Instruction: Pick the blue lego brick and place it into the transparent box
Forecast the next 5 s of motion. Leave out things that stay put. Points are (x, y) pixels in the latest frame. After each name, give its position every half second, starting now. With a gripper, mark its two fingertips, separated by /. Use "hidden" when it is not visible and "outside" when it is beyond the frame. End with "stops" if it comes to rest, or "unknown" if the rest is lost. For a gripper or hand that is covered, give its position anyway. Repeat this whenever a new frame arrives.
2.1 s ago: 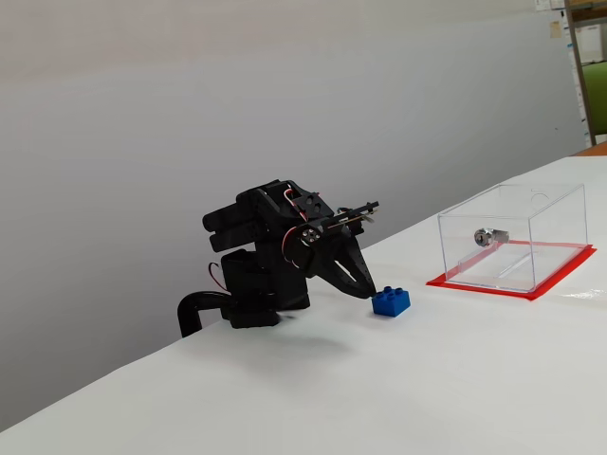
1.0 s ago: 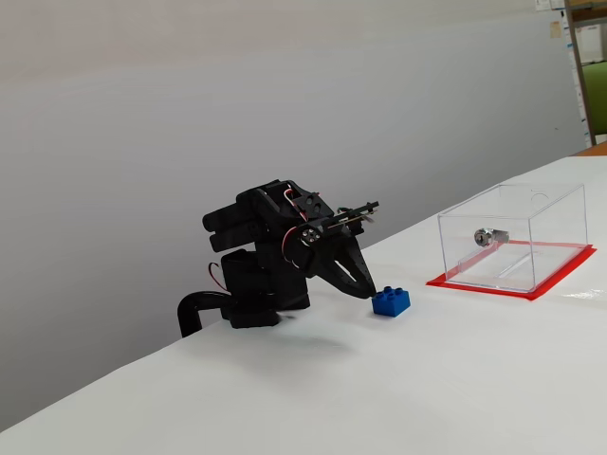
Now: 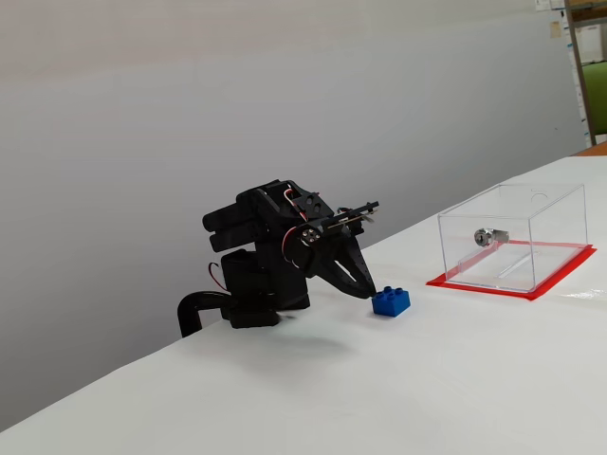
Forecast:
gripper: (368, 315)/(368, 315) (368, 315)/(368, 315) (368, 315)/(368, 315) (368, 315)/(368, 315) (368, 315)/(368, 315) (371, 314)/(370, 314) (396, 296)/(396, 296) (399, 292)/(399, 292) (395, 282)/(395, 282) (388, 282)/(388, 282) (382, 258)/(382, 258)

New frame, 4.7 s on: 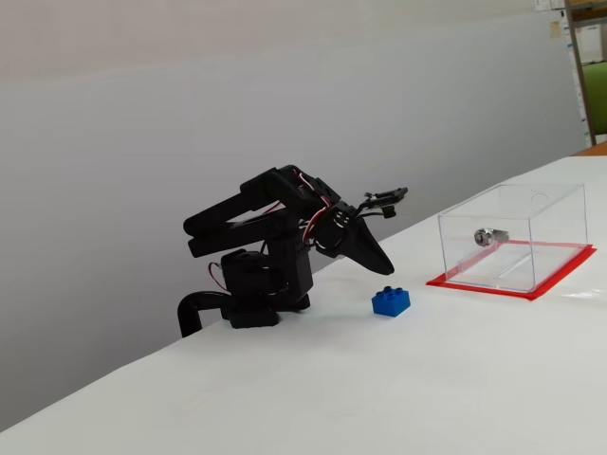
gripper: (389, 272)/(389, 272) (382, 258)/(381, 258) (383, 260)/(383, 260) (373, 271)/(369, 273) (388, 268)/(374, 278) (392, 280)/(378, 289) (400, 284)/(381, 297) (406, 286)/(387, 299) (398, 292)/(379, 305) (403, 292)/(383, 305) (398, 298)/(385, 306)

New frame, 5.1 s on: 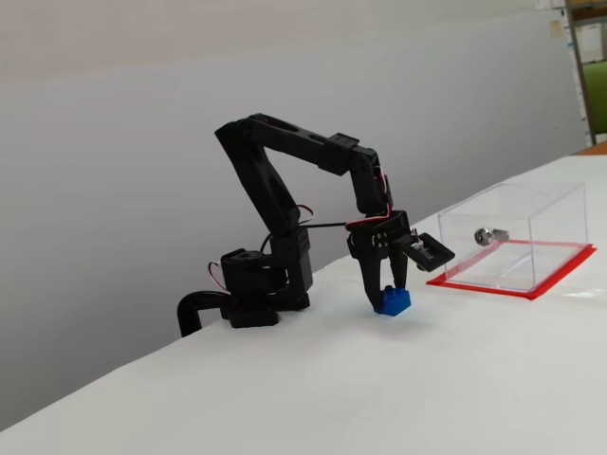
blue lego brick: (392, 301) (394, 300) (424, 261) (457, 212) (490, 163) (509, 193) (527, 224) (538, 242) stops
gripper: (398, 298)/(386, 306) (398, 298)/(388, 304) (427, 259)/(419, 266) (451, 199)/(447, 206) (490, 165)/(493, 170) (514, 176)/(518, 181) (514, 177)/(521, 184) (514, 174)/(515, 175) (493, 151)/(493, 151) (447, 148)/(447, 148) (415, 170)/(415, 171)

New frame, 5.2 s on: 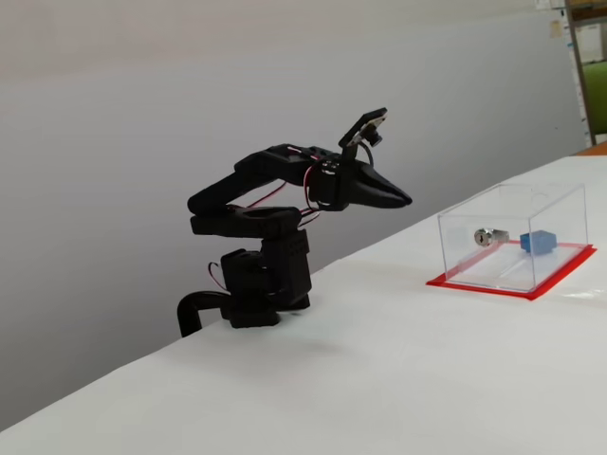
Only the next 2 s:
gripper: (408, 201)/(408, 201) (401, 263)/(401, 263) (387, 293)/(387, 293) (374, 312)/(374, 312) (374, 313)/(373, 313)

